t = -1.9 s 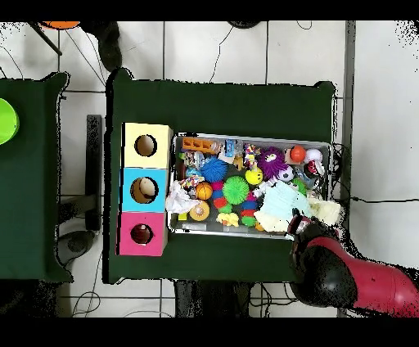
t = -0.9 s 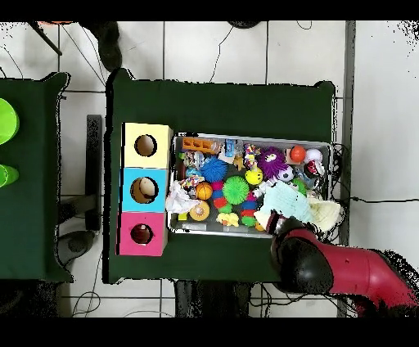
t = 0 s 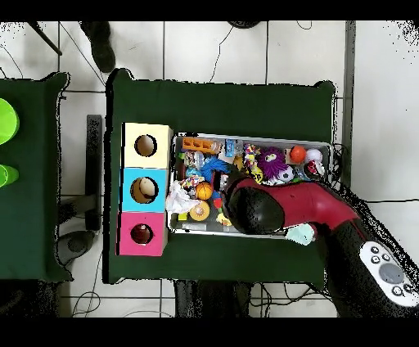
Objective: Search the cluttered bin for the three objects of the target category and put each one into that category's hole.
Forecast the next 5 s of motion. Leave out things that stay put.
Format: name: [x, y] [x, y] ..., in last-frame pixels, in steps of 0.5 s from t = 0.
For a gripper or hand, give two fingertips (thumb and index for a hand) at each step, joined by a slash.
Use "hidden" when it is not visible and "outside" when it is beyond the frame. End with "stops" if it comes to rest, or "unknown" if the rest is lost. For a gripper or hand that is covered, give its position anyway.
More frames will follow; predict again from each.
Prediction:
orange plastic bucket: hidden hidden hidden hidden [27, 27] [24, 33] [21, 36] [32, 28] [34, 30] [35, 35] [39, 40]
gripper: [223, 172]/[237, 173] [203, 157]/[216, 157] [200, 156]/[213, 156] [215, 161]/[229, 161] [230, 157]/[243, 158] [233, 160]/[246, 161] [229, 170]/[242, 171] [223, 189]/[236, 190] [216, 204]/[229, 204] [219, 227]/[231, 227] [221, 225]/[233, 225]

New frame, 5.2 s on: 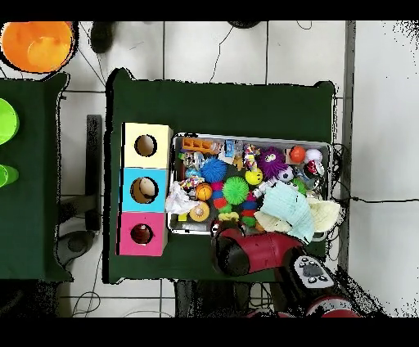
small yellow plush toy: [228, 219] [230, 219] [232, 216] [235, 212] [236, 209] [238, 209] [240, 218] [241, 218] [240, 206] [238, 189] [222, 175]
green plastic bowl: [3, 121] [3, 121] [3, 121] [3, 121] [3, 121] [2, 121] [3, 146] [4, 147] [5, 147] [5, 147] [4, 155]
green plastic cup: [7, 175] [7, 175] [7, 175] [1, 187] [2, 231] [4, 235] [5, 235] [2, 239] [7, 248] stops
orange plastic bucket: [37, 45] [7, 92] hidden hidden hidden hidden hidden hidden hidden hidden hidden
human hand: outside [29, 59]/[26, 67] [20, 109]/[28, 126] [0, 173]/[3, 201] [0, 217]/[10, 244] [7, 139]/[9, 156] [8, 152]/[18, 165] [1, 224]/[11, 244] [1, 235]/[23, 254] [6, 146]/[30, 154] [0, 132]/[10, 136]
gripper: [222, 220]/[234, 220] [224, 222]/[236, 223] [226, 220]/[238, 221] [230, 215]/[241, 215] [236, 212]/[237, 212] [237, 212]/[237, 212] [239, 223]/[240, 223] [241, 223]/[241, 223] [239, 208]/[240, 208] [235, 192]/[236, 193] [224, 180]/[225, 180]

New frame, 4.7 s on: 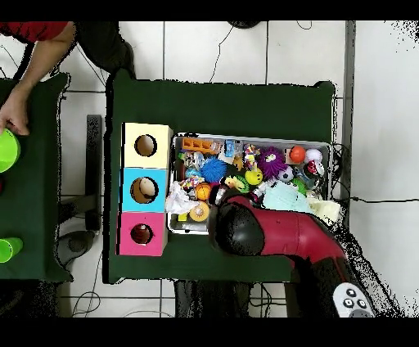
small yellow plush toy: [232, 183] [215, 169] [191, 166] [171, 180] [172, 192] [177, 203] hidden hidden hidden hidden hidden
green plastic bowl: [4, 150] [3, 159] [2, 167] stops
pink plastic cup: [0, 187] [7, 208] [8, 213] stops
human hand: [0, 134]/[15, 134] [0, 131]/[7, 137] [0, 123]/[2, 133] [0, 105]/[1, 115] [0, 105]/[1, 115] [0, 105]/[1, 115] [0, 105]/[1, 115] [0, 105]/[1, 114] outside outside outside
gripper: [232, 188]/[233, 189] [216, 172]/[217, 172] [195, 171]/[195, 171] [171, 183]/[172, 183] [168, 198]/[169, 198] [181, 205]/[182, 205] [184, 214]/[184, 214] [178, 215]/[179, 215] [171, 220]/[172, 220] [174, 221]/[175, 221] [175, 225]/[176, 225]

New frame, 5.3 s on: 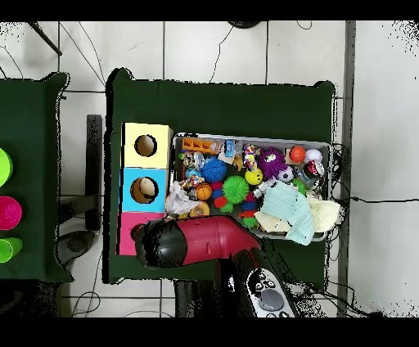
gripper: [170, 228]/[171, 228] [161, 232]/[162, 232] [160, 232]/[160, 233] [156, 234]/[157, 234] [155, 236]/[156, 236] [149, 238]/[149, 238] [141, 241]/[142, 241] [140, 241]/[141, 241] [144, 235]/[145, 235] [146, 233]/[147, 233] [146, 232]/[147, 233]

